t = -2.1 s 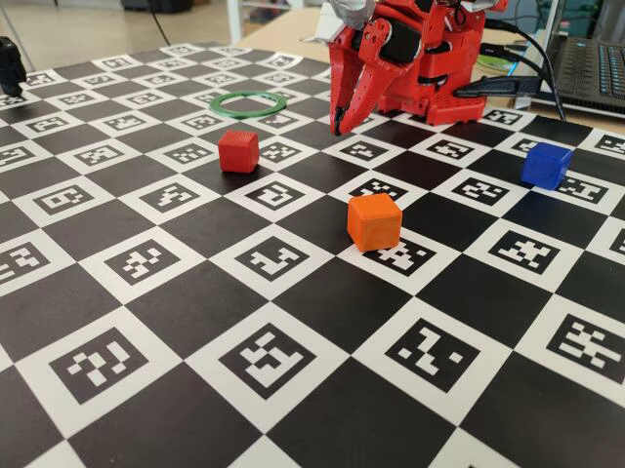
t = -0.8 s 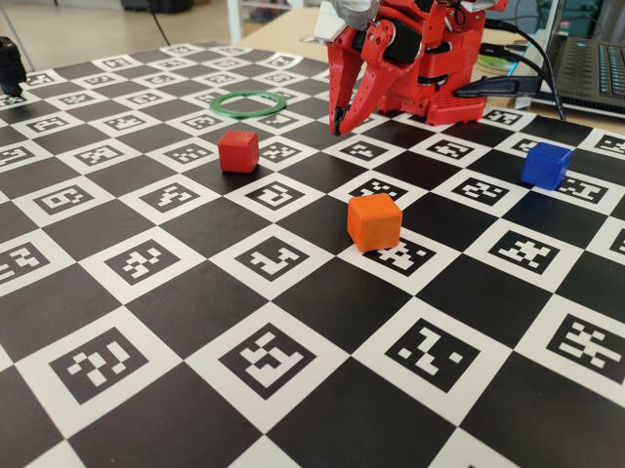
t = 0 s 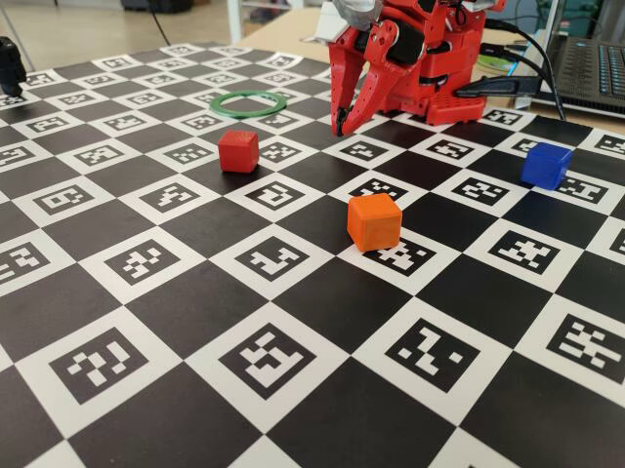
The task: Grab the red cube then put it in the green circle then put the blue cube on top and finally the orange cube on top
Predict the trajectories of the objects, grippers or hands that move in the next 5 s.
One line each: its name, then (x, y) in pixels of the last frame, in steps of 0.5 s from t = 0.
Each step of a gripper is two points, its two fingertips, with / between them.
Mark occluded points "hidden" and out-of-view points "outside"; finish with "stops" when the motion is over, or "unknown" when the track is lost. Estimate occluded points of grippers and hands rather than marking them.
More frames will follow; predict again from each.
red cube: (238, 152) (238, 152) (238, 152) (238, 152) (238, 152) (238, 152) (238, 152) (238, 152) (238, 153) (235, 137) (226, 96)
red gripper: (345, 135)/(338, 136) (346, 106)/(343, 104) (301, 36)/(323, 32) (212, 49)/(279, 45) (169, 109)/(257, 101) (174, 163)/(254, 143) (180, 168)/(250, 145) (197, 176)/(247, 147) (214, 175)/(244, 148) (222, 153)/(242, 133) (212, 110)/(235, 94)

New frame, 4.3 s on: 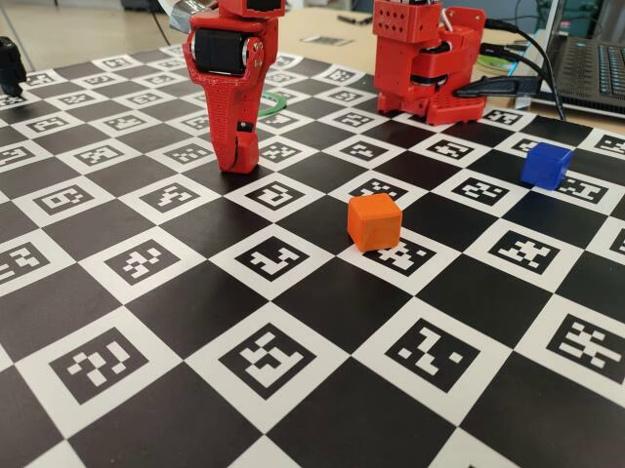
red cube: (238, 153) (230, 112) (221, 72) (213, 31) (224, 48) (234, 66) (245, 83) (246, 88) stops
red gripper: (227, 171)/(244, 148) (216, 127)/(238, 109) (205, 84)/(231, 70) (194, 40)/(225, 31) (206, 58)/(235, 48) (218, 75)/(245, 66) (229, 93)/(256, 83) (230, 97)/(256, 88) (232, 101)/(258, 91) (220, 100)/(260, 89) (202, 74)/(260, 68)

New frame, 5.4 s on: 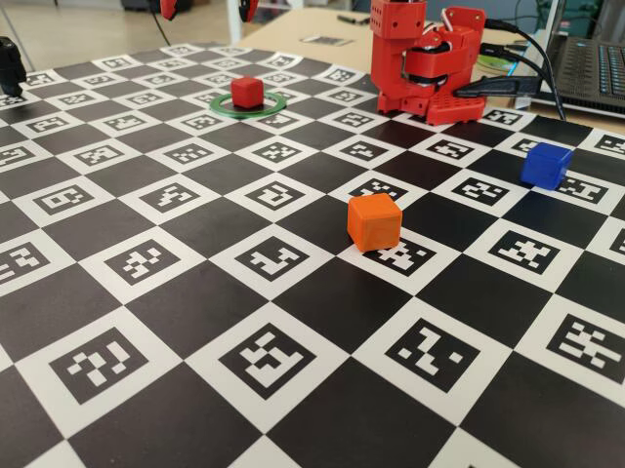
red gripper: (168, 20)/(246, 21) (265, 30)/(347, 29) (390, 47)/(466, 41) (462, 64)/(517, 59) (534, 81)/(568, 77) (560, 141)/(588, 127) (523, 167)/(564, 148) (521, 185)/(559, 162) (530, 194)/(559, 168) (537, 198)/(557, 170) (533, 196)/(552, 171)

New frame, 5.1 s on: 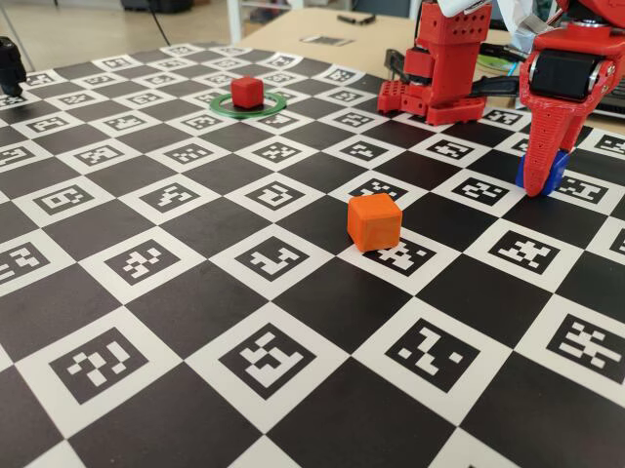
blue cube: (542, 172) (522, 142) (433, 82) (301, 10) hidden hidden (243, 30) (244, 50) (243, 57) (247, 64) (250, 67)
red gripper: (532, 196)/(552, 171) (512, 169)/(532, 141) (421, 110)/(444, 84) (280, 31)/(314, 14) outside outside (228, 46)/(257, 37) (229, 66)/(257, 57) (228, 72)/(256, 64) (233, 80)/(261, 70) (235, 82)/(262, 73)

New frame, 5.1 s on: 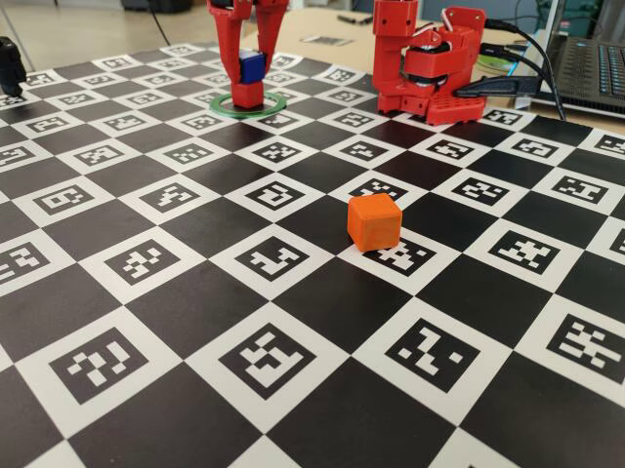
red gripper: (235, 83)/(263, 73) (220, 87)/(264, 73) (195, 43)/(252, 38) (173, 0)/(241, 5) (256, 49)/(331, 42) (348, 99)/(427, 90) (323, 196)/(417, 167) (321, 251)/(410, 214) (303, 246)/(407, 225) (301, 246)/(405, 235) (320, 248)/(397, 238)

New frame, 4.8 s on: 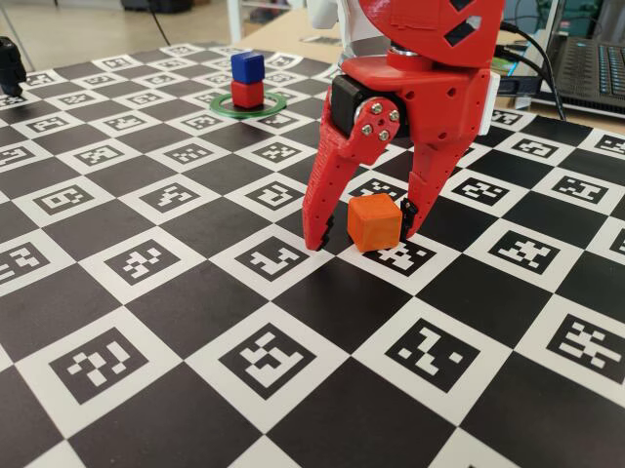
orange cube: (374, 222) (362, 224) (315, 150) (267, 75) (220, 1) (228, 7) (237, 13) (245, 20) (247, 28) (248, 31) (248, 34)
red gripper: (314, 250)/(404, 240) (328, 245)/(387, 234) (285, 168)/(336, 157) (242, 91)/(284, 80) (199, 14)/(233, 3) (208, 21)/(242, 10) (217, 28)/(250, 17) (227, 35)/(258, 24) (230, 44)/(260, 34) (230, 47)/(260, 37) (230, 49)/(261, 39)

